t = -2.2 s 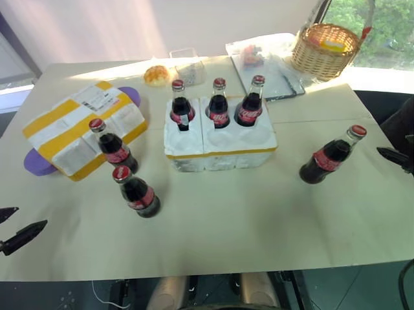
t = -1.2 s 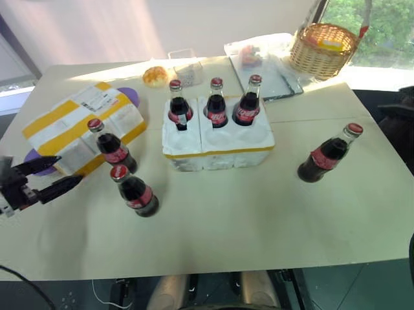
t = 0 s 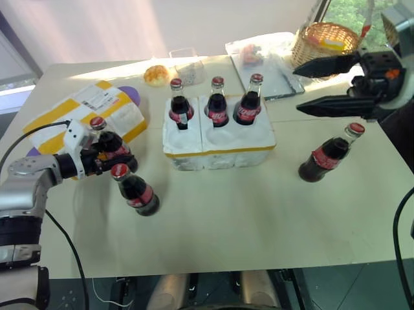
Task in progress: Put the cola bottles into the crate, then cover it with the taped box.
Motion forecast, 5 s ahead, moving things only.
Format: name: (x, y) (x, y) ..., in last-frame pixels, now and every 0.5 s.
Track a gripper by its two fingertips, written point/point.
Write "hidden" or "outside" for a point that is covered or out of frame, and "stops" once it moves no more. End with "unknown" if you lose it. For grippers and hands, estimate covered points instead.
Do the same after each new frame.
glass cola bottle: (114, 147) (138, 112) (165, 91) (172, 106) (179, 121) (183, 130) stops
glass cola bottle: (137, 192) (137, 192) (137, 192) (137, 192) (137, 192) (137, 192) (137, 192) (139, 187) (160, 139) (192, 122) (200, 95)
left gripper: (119, 139)/(134, 156) (144, 110)/(160, 129) (165, 94)/(180, 114) (141, 115)/(154, 140) (117, 136)/(127, 165) (106, 172)/(116, 206) (128, 179)/(141, 212) (142, 179)/(156, 201) (169, 137)/(185, 158) (201, 121)/(216, 139) (210, 95)/(227, 112)
right gripper: (292, 72)/(296, 107) (297, 82)/(295, 115) (300, 90)/(296, 121) (292, 88)/(289, 119) (284, 85)/(282, 116) (273, 82)/(274, 114) (274, 82)/(277, 114) (282, 83)/(283, 114) (287, 86)/(286, 117) stops

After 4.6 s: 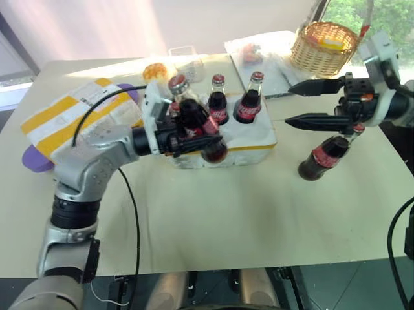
glass cola bottle: (199, 121) (200, 88) (209, 96) (210, 95) (213, 97) (217, 103) (223, 123) (224, 128) stops
left gripper: (207, 120)/(223, 138) (211, 89)/(228, 106) (218, 97)/(233, 112) (221, 94)/(236, 109) (222, 96)/(236, 110) (224, 101)/(238, 115) (221, 109)/(242, 126) (211, 62)/(226, 86) (159, 88)/(161, 111) (155, 115)/(154, 141) (165, 123)/(162, 151)
right gripper: (288, 90)/(285, 121) (289, 88)/(285, 118) (289, 89)/(284, 118) (290, 88)/(283, 118) (289, 89)/(283, 118) (289, 90)/(283, 119) (290, 90)/(283, 119) (299, 84)/(291, 114) (375, 98)/(368, 126) (392, 142)/(373, 158) (367, 161)/(342, 170)

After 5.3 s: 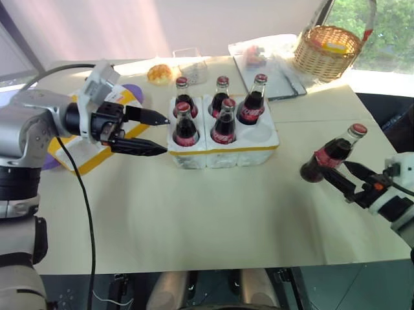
glass cola bottle: (331, 156) (329, 127) (328, 91) (295, 97) (274, 113) (257, 126) stops
white foam box with yellow tape and purple handles: (85, 129) (85, 129) (85, 129) (85, 129) (85, 129) (85, 129) (85, 129) (85, 129) (94, 113) (115, 73) (137, 33)
left gripper: (170, 122)/(168, 150) (170, 119)/(169, 147) (168, 115)/(169, 143) (155, 116)/(160, 144) (135, 122)/(146, 149) (100, 131)/(118, 155) (36, 151)/(60, 168) (36, 155)/(51, 173) (52, 131)/(58, 150) (74, 87)/(80, 106) (96, 42)/(102, 62)
right gripper: (343, 161)/(318, 167) (329, 126)/(307, 132) (316, 86)/(297, 93) (289, 90)/(271, 101) (278, 98)/(260, 116) (282, 101)/(265, 123) (325, 93)/(313, 117) (339, 99)/(328, 126) (350, 99)/(339, 126) (353, 102)/(340, 128) (355, 106)/(341, 129)

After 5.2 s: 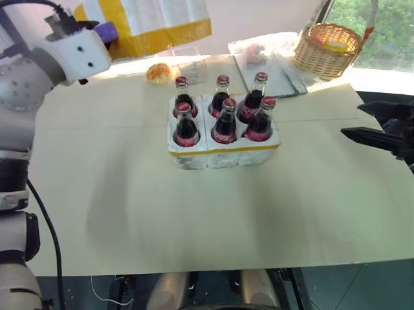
white foam box with yellow tape and purple handles: (146, 17) (171, 33) (210, 54) (224, 60) (222, 60) (214, 59) (231, 50) (247, 40) (256, 48) (230, 70) (228, 72)
left gripper: (105, 25)/(111, 45) (128, 36)/(130, 56) (156, 50)/(153, 70) (162, 58)/(157, 78) (159, 64)/(153, 83) (153, 67)/(148, 86) (159, 51)/(153, 73) (165, 36)/(159, 60) (171, 37)/(164, 61) (162, 72)/(156, 88) (158, 70)/(153, 93)
right gripper: (356, 107)/(341, 130) (354, 106)/(337, 128) (351, 109)/(333, 130) (350, 111)/(332, 130) (350, 112)/(332, 132) (350, 116)/(332, 134) (349, 114)/(332, 133) (349, 113)/(331, 132) (348, 113)/(329, 132) (347, 114)/(328, 133) (345, 116)/(327, 134)

